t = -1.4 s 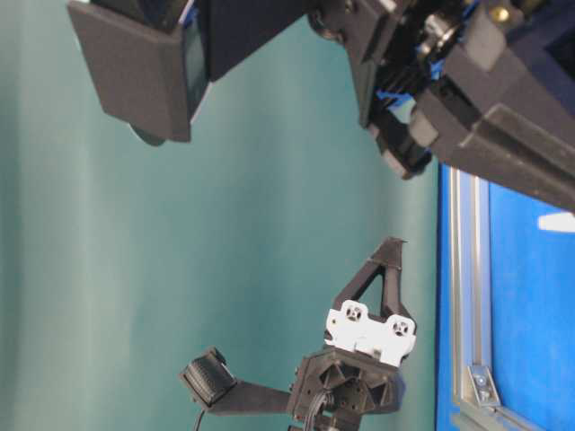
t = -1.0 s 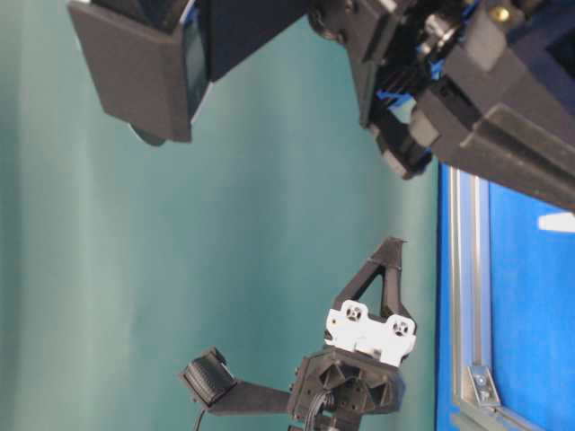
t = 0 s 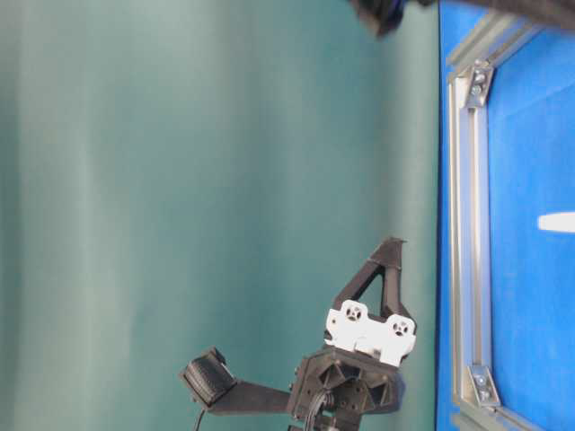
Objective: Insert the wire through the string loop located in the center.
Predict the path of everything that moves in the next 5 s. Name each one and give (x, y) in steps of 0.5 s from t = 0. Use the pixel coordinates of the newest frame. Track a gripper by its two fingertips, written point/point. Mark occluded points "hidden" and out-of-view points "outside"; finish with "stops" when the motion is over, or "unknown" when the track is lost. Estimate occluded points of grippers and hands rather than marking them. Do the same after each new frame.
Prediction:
black wire with USB plug: hidden hidden (565, 142) (562, 146) (561, 147) (561, 147) (560, 147) (563, 143) (572, 130) hidden hidden
right gripper: outside outside (557, 79)/(566, 74) (552, 83)/(562, 77) (551, 83)/(561, 78) (550, 83)/(560, 79) (550, 84)/(560, 79) (555, 90)/(563, 86) (570, 106)/(573, 101) (573, 199)/(573, 196) (573, 212)/(573, 208)

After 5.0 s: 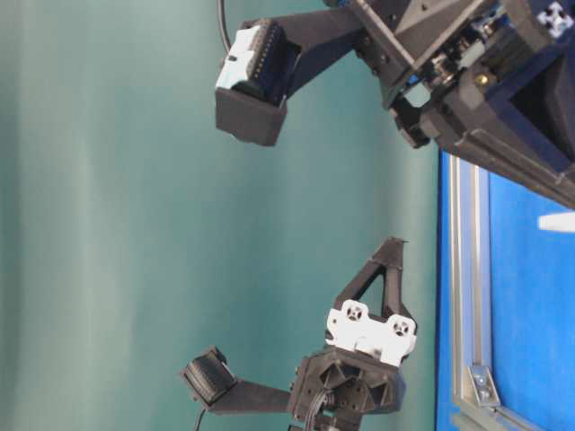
left gripper: (404, 241)/(402, 239) (412, 235)/(408, 234) (446, 262)/(441, 260) (482, 277)/(465, 271) (518, 286)/(485, 274) (554, 294)/(505, 278) (566, 296)/(528, 280) (572, 296)/(553, 281) (573, 296)/(569, 281) stops

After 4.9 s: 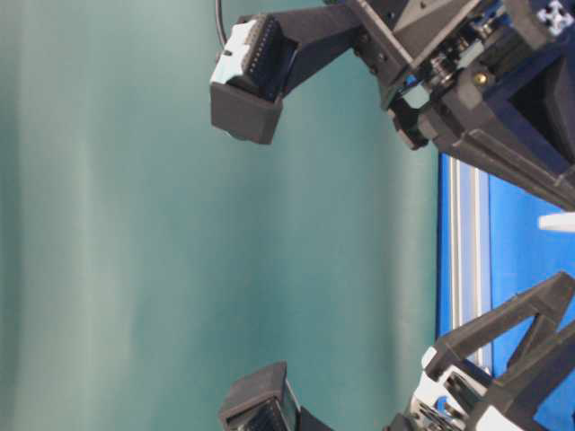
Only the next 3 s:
black wire with USB plug: hidden hidden hidden hidden hidden (557, 262) (553, 351)
left gripper: (573, 293)/(571, 278) (573, 293)/(571, 278) (573, 294)/(573, 285) (573, 295)/(573, 292) (573, 296)/(573, 294) (573, 372)/(573, 366) outside
right gripper: (573, 214)/(573, 210) (573, 214)/(573, 210) (573, 214)/(573, 210) (573, 214)/(573, 210) (569, 208)/(573, 192) (536, 205)/(573, 160) (537, 195)/(573, 150)

